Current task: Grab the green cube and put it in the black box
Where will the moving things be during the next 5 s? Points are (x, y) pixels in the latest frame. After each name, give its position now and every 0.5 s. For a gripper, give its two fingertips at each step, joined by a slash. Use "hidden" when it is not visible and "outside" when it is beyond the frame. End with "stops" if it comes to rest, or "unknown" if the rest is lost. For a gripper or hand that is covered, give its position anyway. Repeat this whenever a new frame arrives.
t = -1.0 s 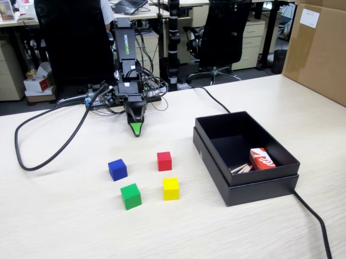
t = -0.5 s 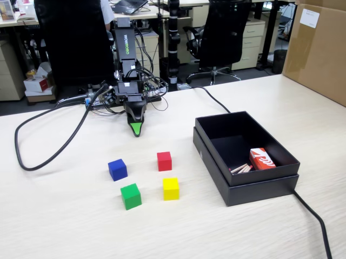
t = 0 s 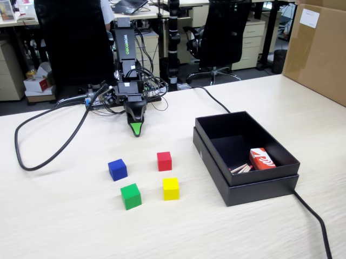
green cube: (131, 196) (131, 196) (131, 196) (131, 196) (131, 196) (131, 196) (131, 196) (131, 196) (131, 196) (130, 193) (129, 152)
black robot gripper: (137, 136)/(137, 122) (137, 136)/(137, 122) (138, 136)/(137, 122) (135, 131)/(135, 120) (127, 126)/(127, 118) (126, 151)/(130, 150) (128, 172)/(134, 178) (130, 189)/(138, 199) (129, 192)/(136, 205) (128, 193)/(132, 203) (127, 156)/(131, 162)

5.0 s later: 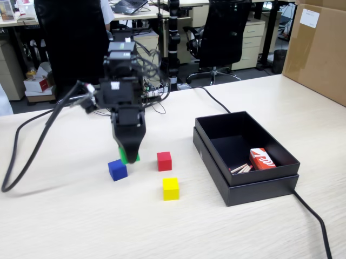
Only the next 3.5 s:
green cube: (129, 152) (201, 91) (213, 121) (225, 151) (227, 153) stops
black robot gripper: (127, 156)/(131, 162) (200, 99)/(214, 94) (211, 125)/(226, 122) (222, 151)/(238, 149) (195, 134)/(210, 128) (168, 118)/(181, 107) (156, 125)/(163, 113) (144, 133)/(145, 120)

